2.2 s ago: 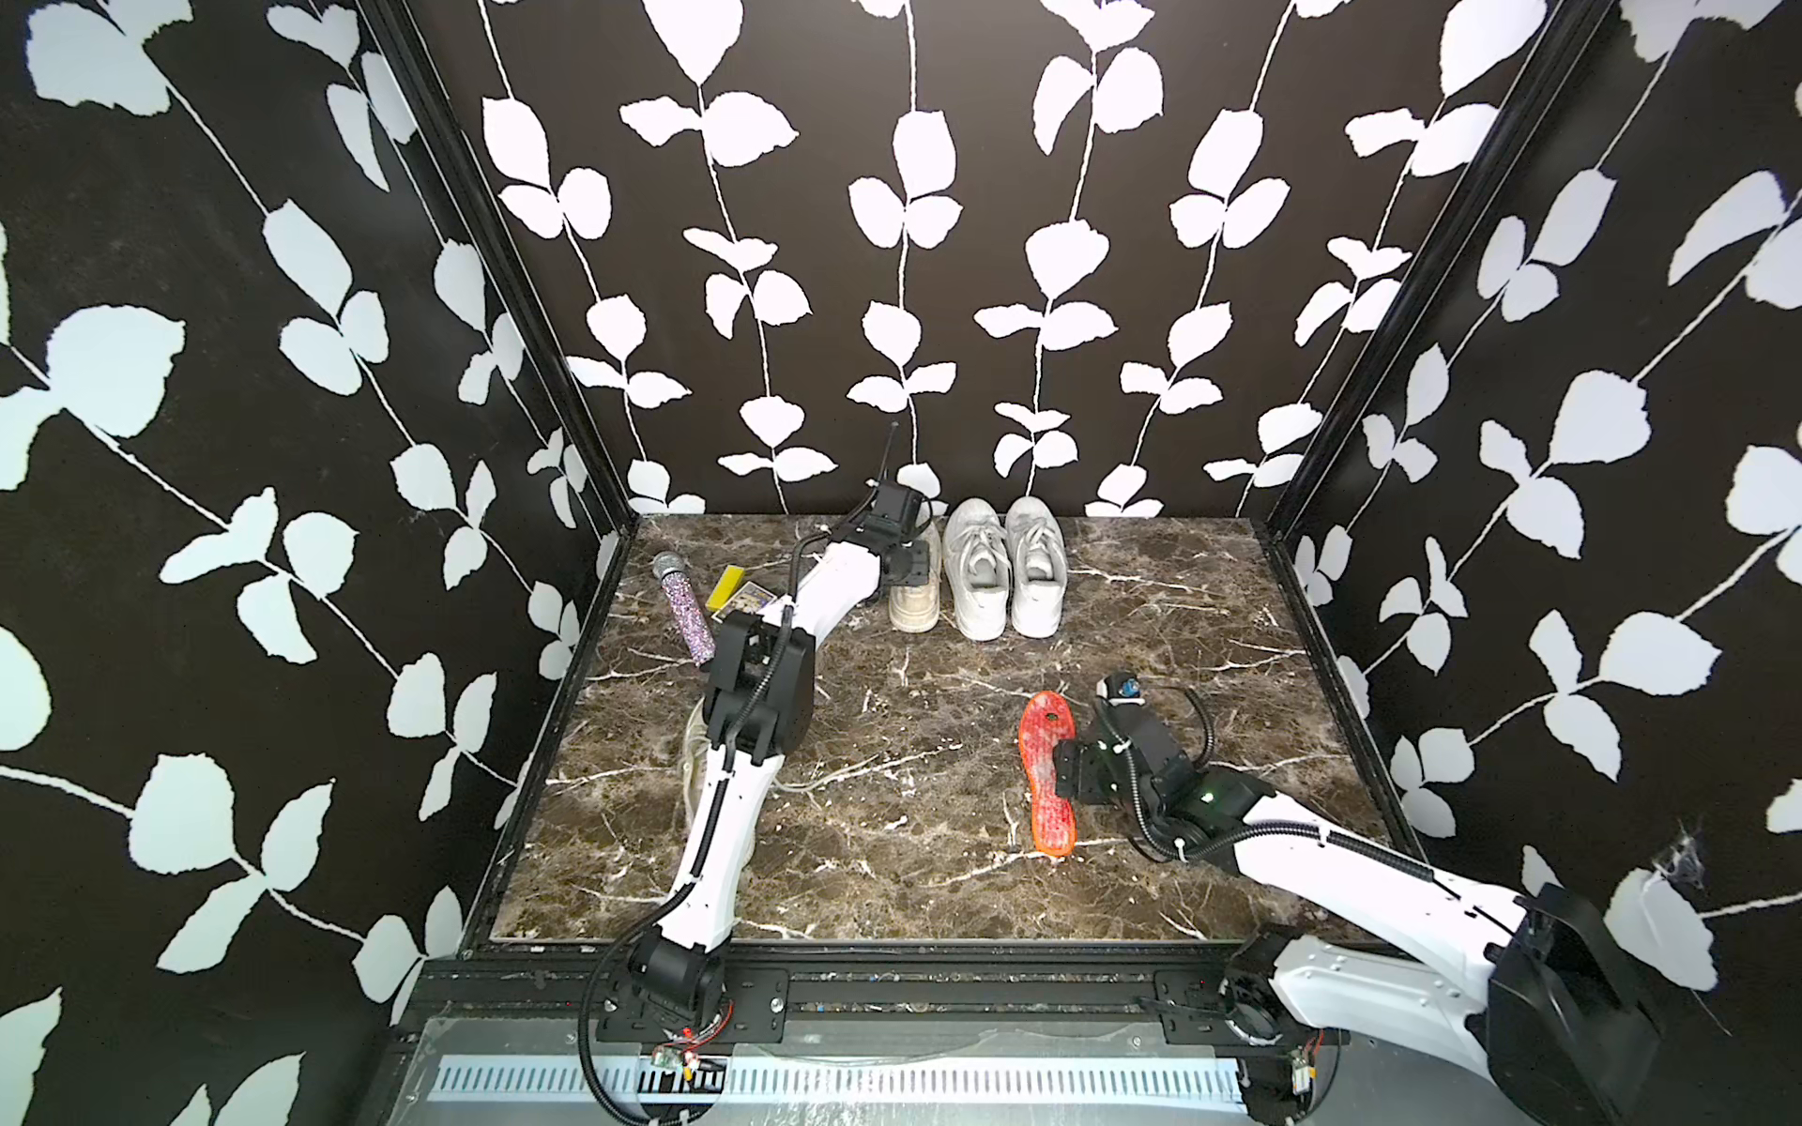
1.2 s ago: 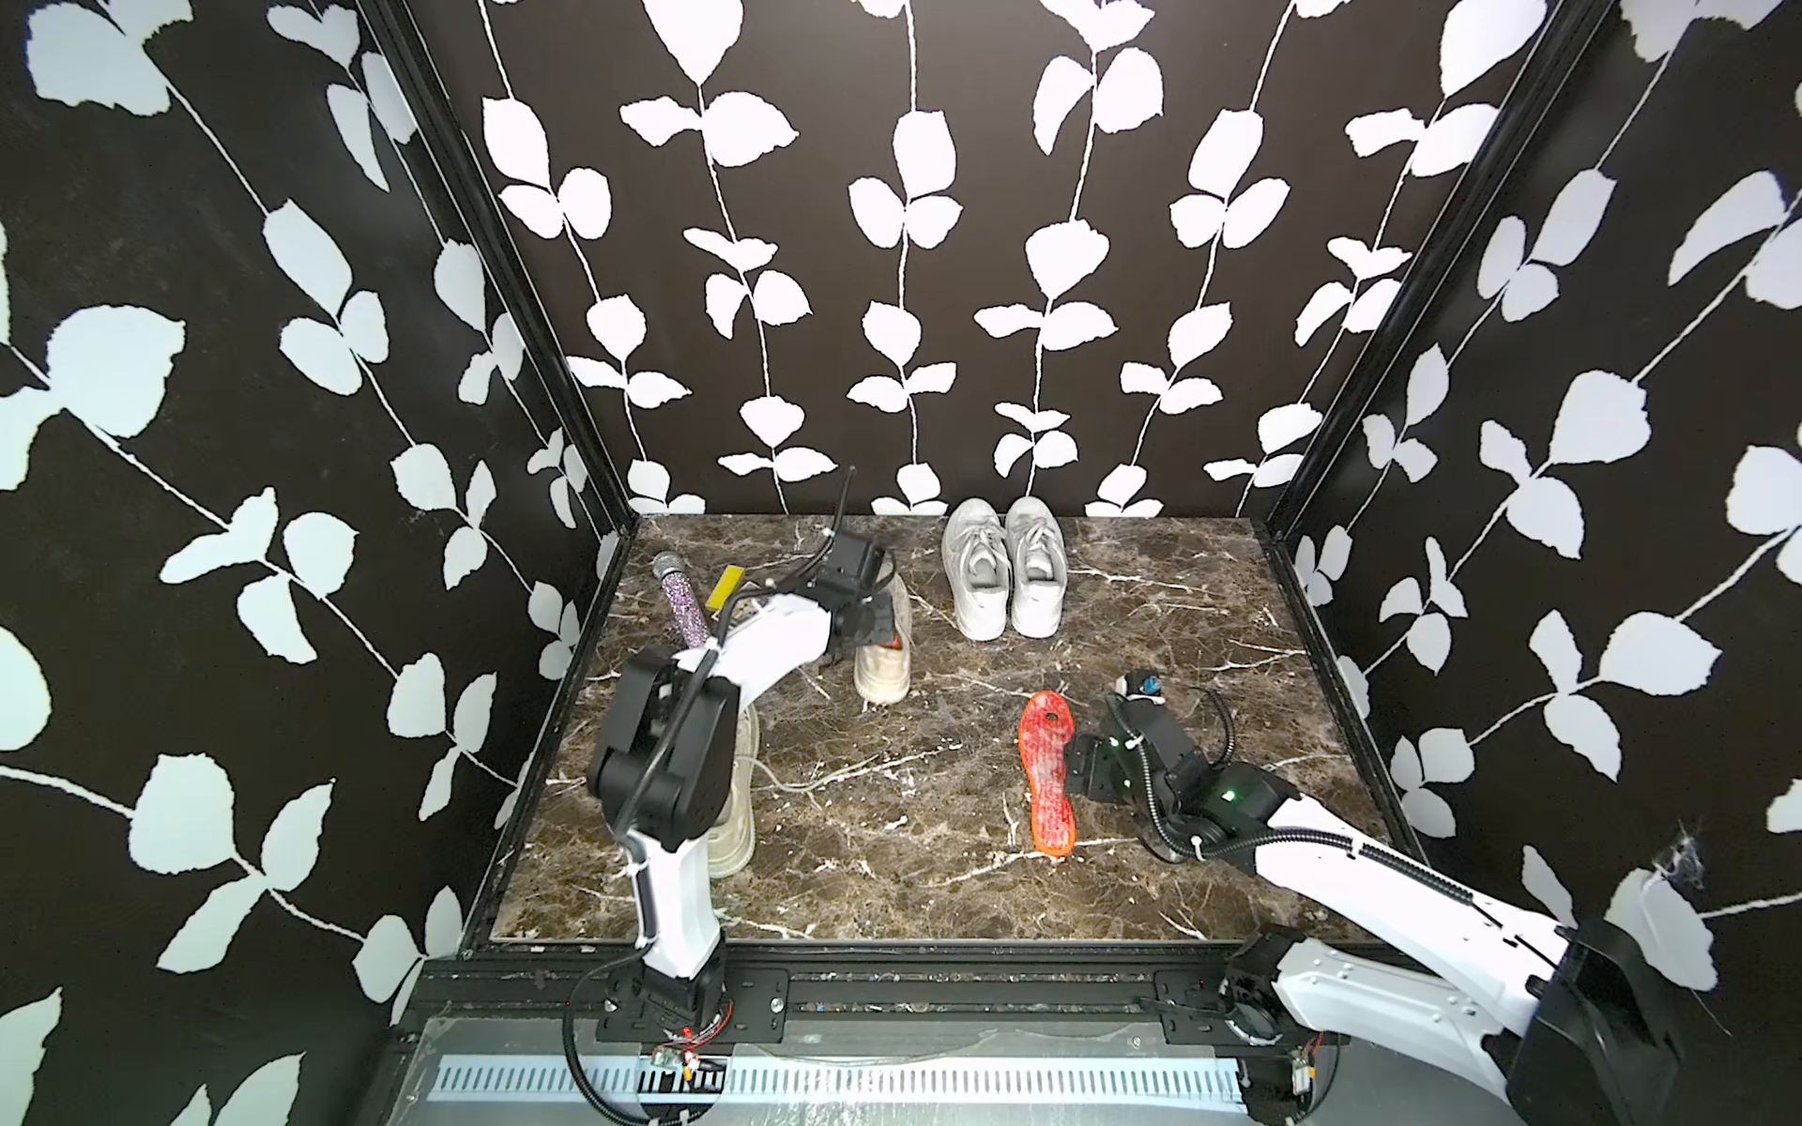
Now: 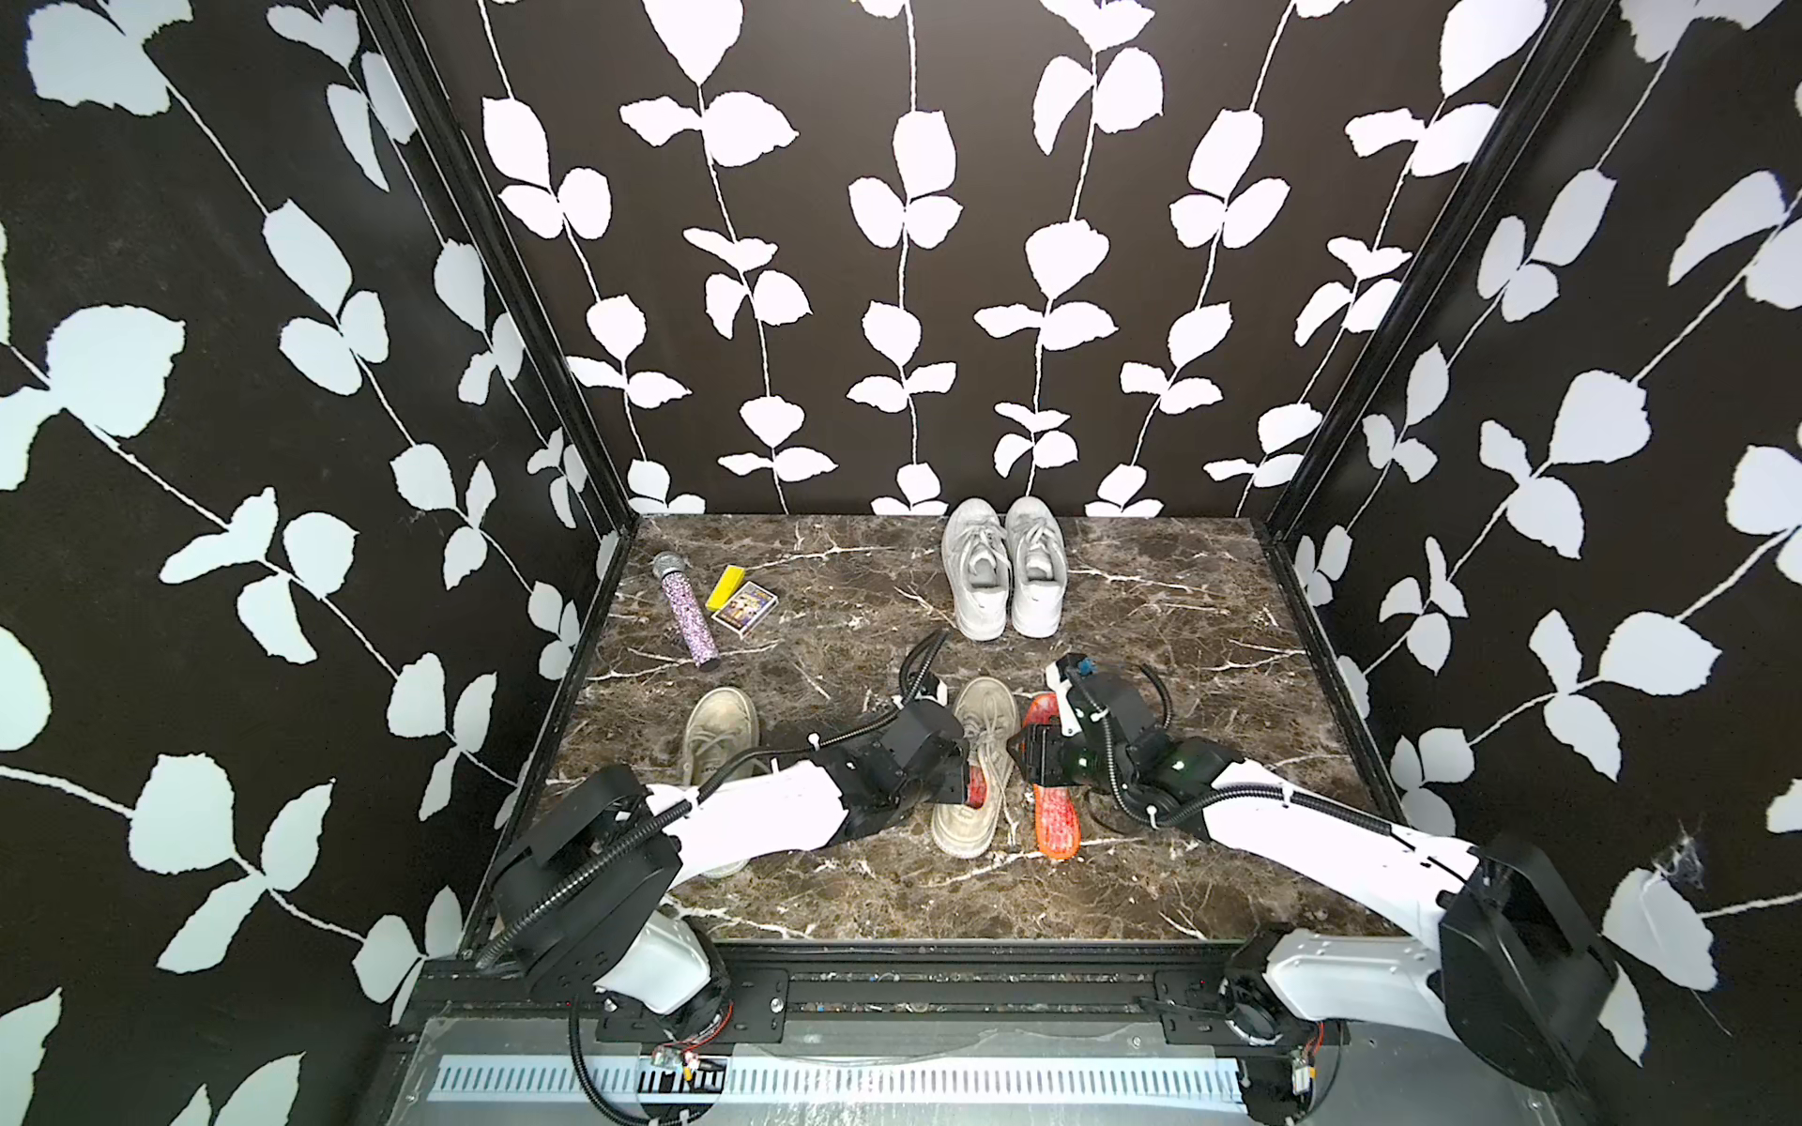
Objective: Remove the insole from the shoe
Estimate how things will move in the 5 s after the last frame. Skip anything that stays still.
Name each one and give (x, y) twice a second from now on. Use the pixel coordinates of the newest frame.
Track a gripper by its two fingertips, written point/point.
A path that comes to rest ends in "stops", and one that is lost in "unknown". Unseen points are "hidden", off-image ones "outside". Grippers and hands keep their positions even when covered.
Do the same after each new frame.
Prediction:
right gripper: (1017, 738)/(1019, 780) (1008, 739)/(1012, 779) (1000, 740)/(1005, 778) (995, 741)/(1000, 778) (1000, 744)/(1006, 780) (1011, 748)/(1015, 778) (1030, 747)/(1032, 769) (1056, 734)/(1057, 757) (1050, 704)/(1053, 732) (1028, 732)/(1033, 763) (1011, 746)/(1017, 774)

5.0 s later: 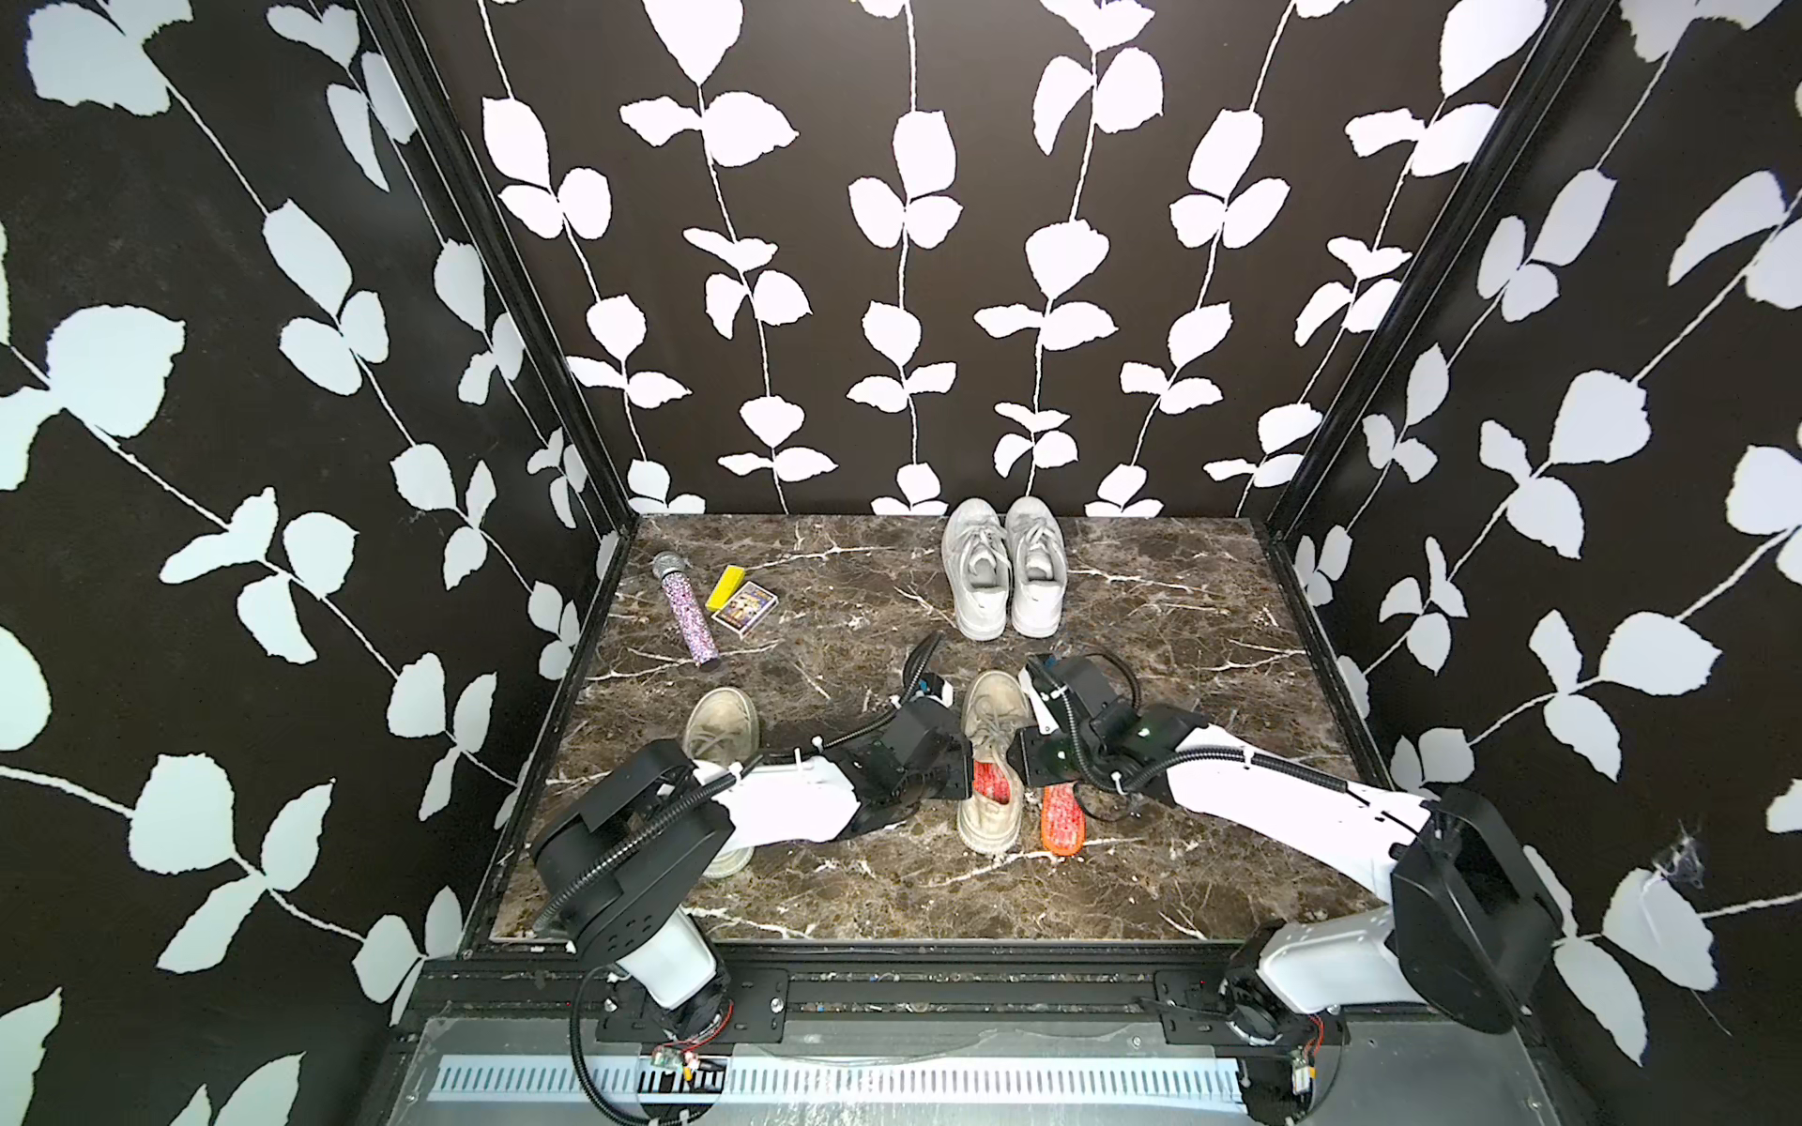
right gripper: (1011, 746)/(1017, 774) (1012, 754)/(1017, 773) (1019, 759)/(1021, 771) (1056, 750)/(1059, 761) (1101, 740)/(1104, 751) (1134, 730)/(1136, 745) (1108, 724)/(1112, 758) (1022, 737)/(1031, 771) (1010, 735)/(1019, 768) (998, 733)/(1006, 765) (990, 732)/(998, 763)

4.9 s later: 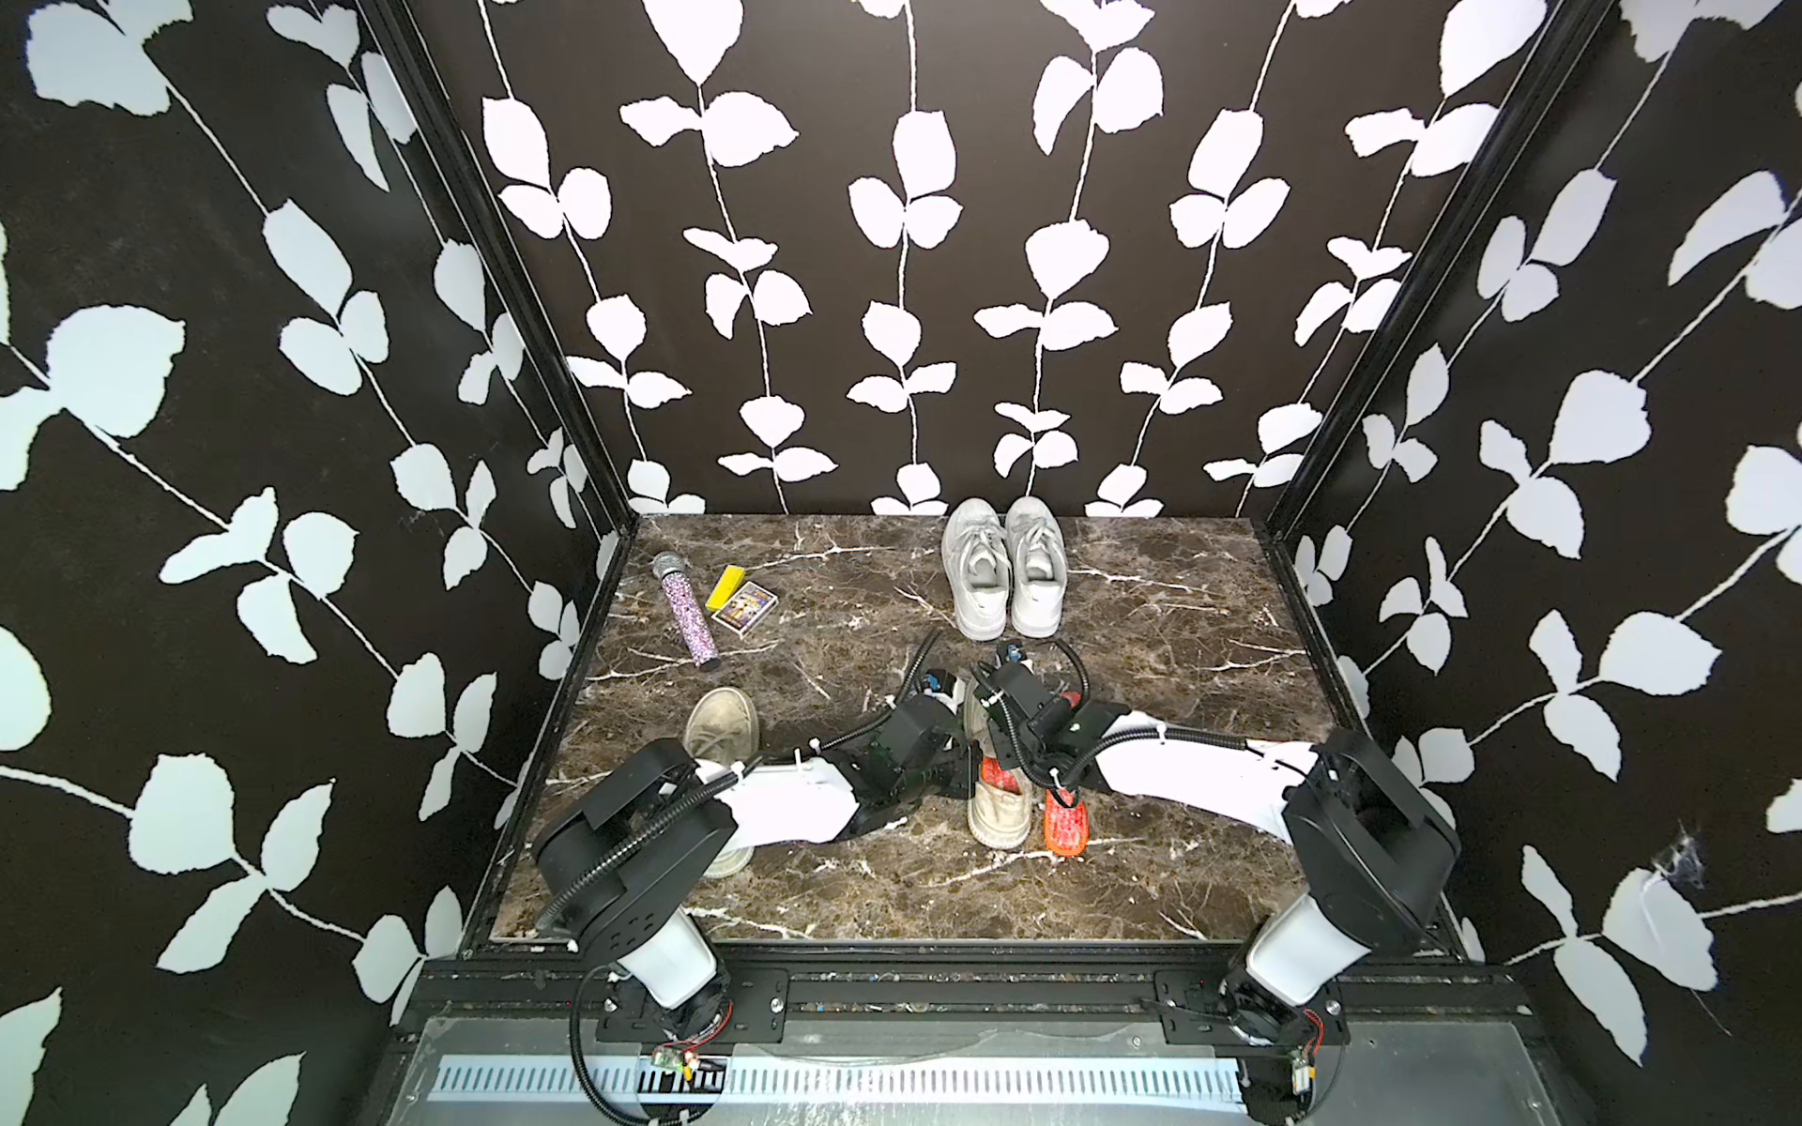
right gripper: (988, 732)/(997, 763) (998, 735)/(1004, 765) (1007, 738)/(1012, 767) (1017, 740)/(1019, 768) (1017, 749)/(1019, 774) (1024, 755)/(1027, 776) (1023, 751)/(1025, 773) (1014, 742)/(1017, 767) (1004, 733)/(1007, 760) (1004, 719)/(1007, 745) (1040, 710)/(1043, 738)

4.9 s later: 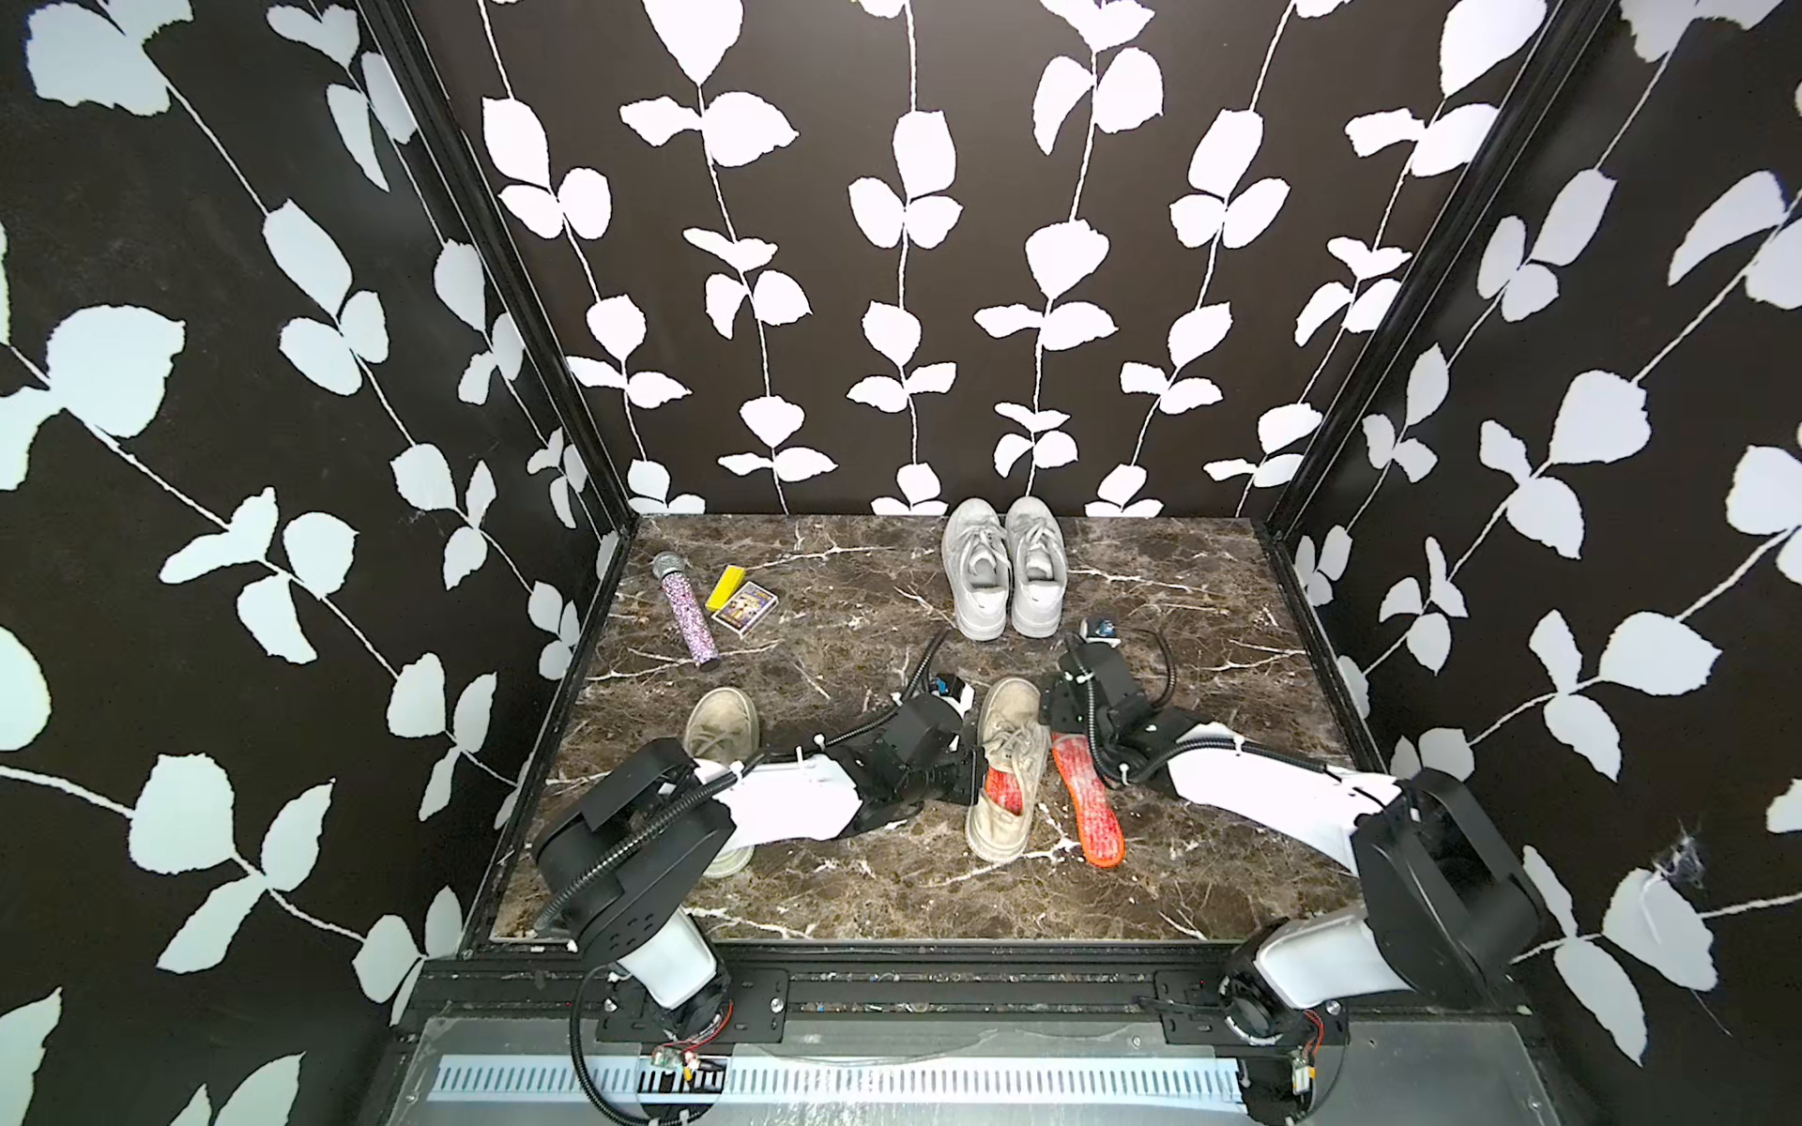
right gripper: (1048, 701)/(1050, 726) (1024, 732)/(1027, 766) (1018, 735)/(1021, 766) (1012, 737)/(1015, 766) (996, 709)/(999, 739) (1003, 684)/(1005, 716) (1018, 666)/(1021, 699) (996, 738)/(1004, 772) (1004, 754)/(1010, 782) stops

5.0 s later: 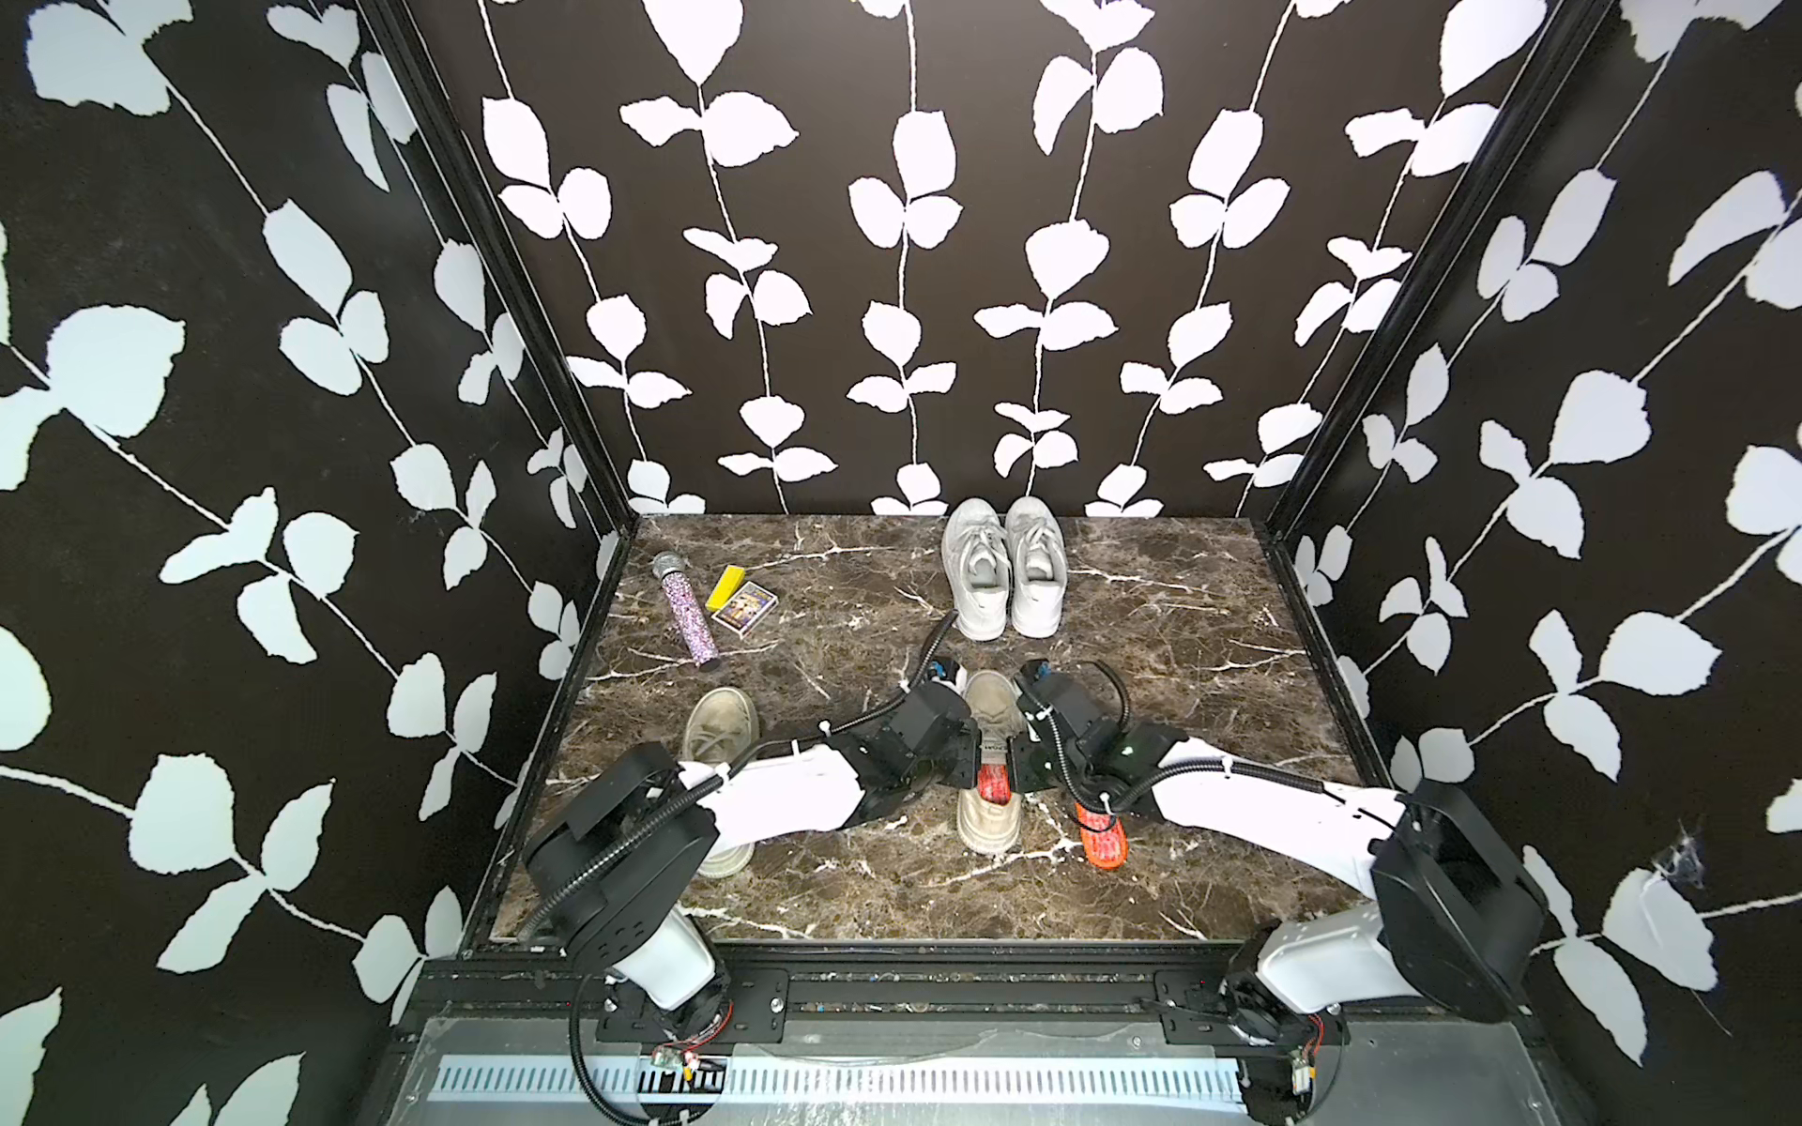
right gripper: (1014, 760)/(1019, 780) (1035, 743)/(1038, 763) (1014, 737)/(1018, 767) (999, 745)/(1004, 779) (988, 758)/(994, 792) (978, 760)/(987, 792) (969, 760)/(980, 788) (968, 758)/(979, 786) (978, 763)/(987, 791) stops

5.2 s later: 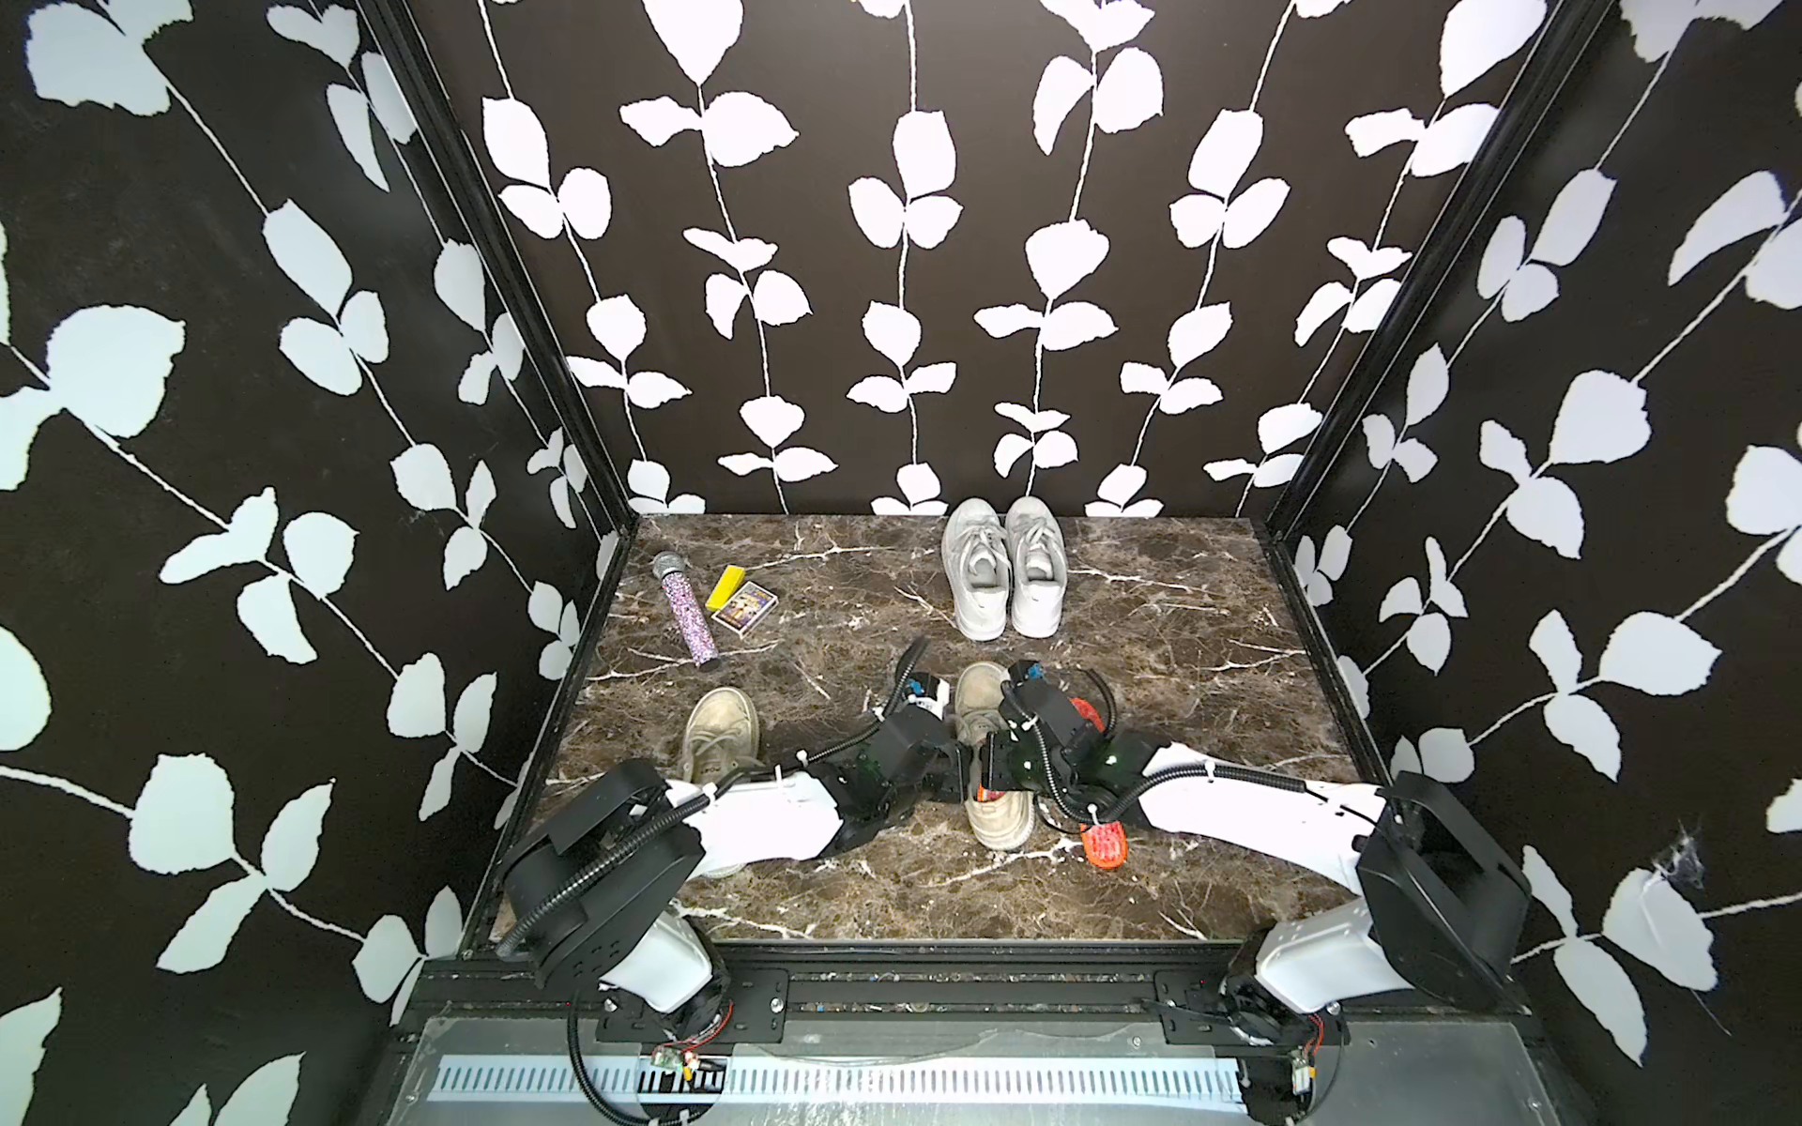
beige lace-up sneaker: (994, 757) (986, 735) (985, 723) (990, 709) (966, 701) (929, 698) (898, 699) (888, 713) (878, 727) (869, 731) (833, 756)
orange-red insole: (991, 760) (984, 740) (984, 726) (987, 711) (993, 700) (1000, 691) (1022, 695) (1086, 734) (1146, 772) stops
left gripper: (969, 777)/(957, 788) (969, 774)/(957, 785) (969, 761)/(957, 772) (971, 748)/(957, 759) (957, 739)/(942, 751) (934, 733)/(918, 745) (915, 732)/(897, 743) (902, 744)/(883, 753) (889, 755)/(869, 763) (876, 764)/(856, 772) (846, 792)/(827, 801)
right gripper: (986, 763)/(988, 785) (980, 753)/(983, 773) (984, 751)/(987, 770) (992, 749)/(994, 767) (999, 748)/(1001, 764) (1006, 747)/(1008, 762) (1026, 751)/(1030, 764) (1084, 769)/(1091, 778) (1137, 785)/(1150, 791) (1133, 785)/(1161, 791) (1130, 788)/(1165, 796)

